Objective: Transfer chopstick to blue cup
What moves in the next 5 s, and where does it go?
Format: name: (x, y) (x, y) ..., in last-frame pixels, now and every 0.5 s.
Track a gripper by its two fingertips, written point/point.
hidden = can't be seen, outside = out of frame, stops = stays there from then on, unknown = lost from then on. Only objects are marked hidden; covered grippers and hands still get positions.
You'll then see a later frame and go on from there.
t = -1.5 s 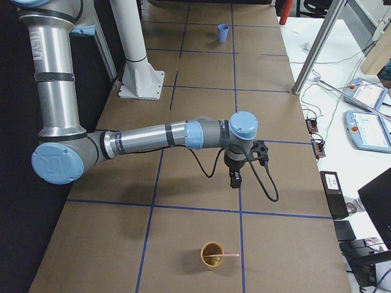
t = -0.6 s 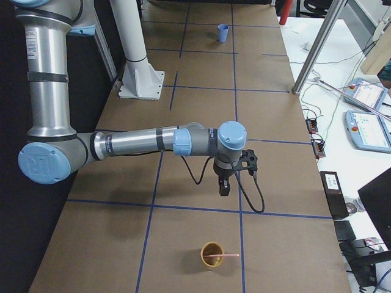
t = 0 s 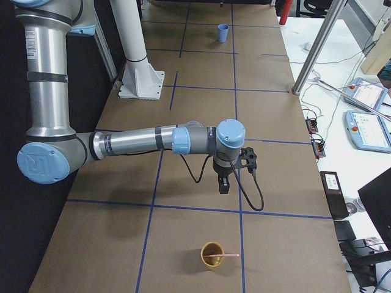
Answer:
blue cup: (223, 33) (223, 33) (223, 33) (227, 38) (230, 45) (226, 68) (224, 73) (222, 77) (221, 81) stops
robot's left gripper: (222, 3)/(221, 8) (222, 16)/(222, 20) (222, 24)/(222, 29) (223, 30)/(223, 32) (229, 41)/(229, 41) (224, 64)/(224, 64) (221, 76)/(221, 76) (220, 77)/(220, 77) (221, 73)/(222, 76) (226, 54)/(229, 59) (226, 52)/(230, 57)
robot's right gripper: (219, 170)/(222, 190) (219, 167)/(222, 188) (219, 166)/(221, 186) (218, 165)/(221, 185) (219, 164)/(222, 184) (219, 163)/(222, 183) (219, 162)/(223, 181) (220, 161)/(223, 181) (220, 161)/(223, 181) (220, 174)/(221, 196) (221, 222)/(219, 249)

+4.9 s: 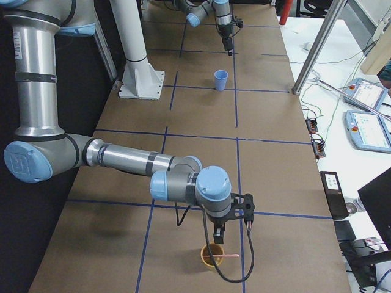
pink chopstick: (221, 256) hidden hidden hidden hidden (224, 251) (235, 234) (246, 217) (251, 174) (249, 102) (243, 66)
robot's right gripper: (222, 212)/(221, 237) (219, 237)/(216, 263) (224, 243)/(221, 268) (231, 246)/(227, 270) (232, 246)/(229, 266) (231, 253)/(230, 257) (238, 246)/(238, 249) (256, 227)/(257, 229) (259, 166)/(260, 169) (260, 88)/(260, 90) (243, 57)/(243, 59)

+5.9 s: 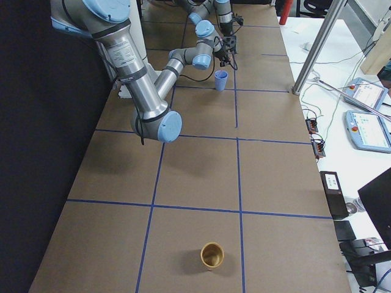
pink chopstick: (224, 63) (224, 69) (224, 74) hidden (227, 75) stops
robot's left gripper: (228, 48)/(231, 53) (228, 48)/(231, 53) (229, 45)/(231, 50) (230, 27)/(231, 31) outside/(232, 5) outside outside outside outside stops
robot's right gripper: (230, 62)/(230, 64) (226, 67)/(226, 71) (226, 64)/(226, 76) (237, 96)/(240, 112) (246, 158)/(254, 177) (236, 186)/(245, 207) (228, 194)/(235, 216) (222, 200)/(228, 222) (220, 194)/(225, 216) stops

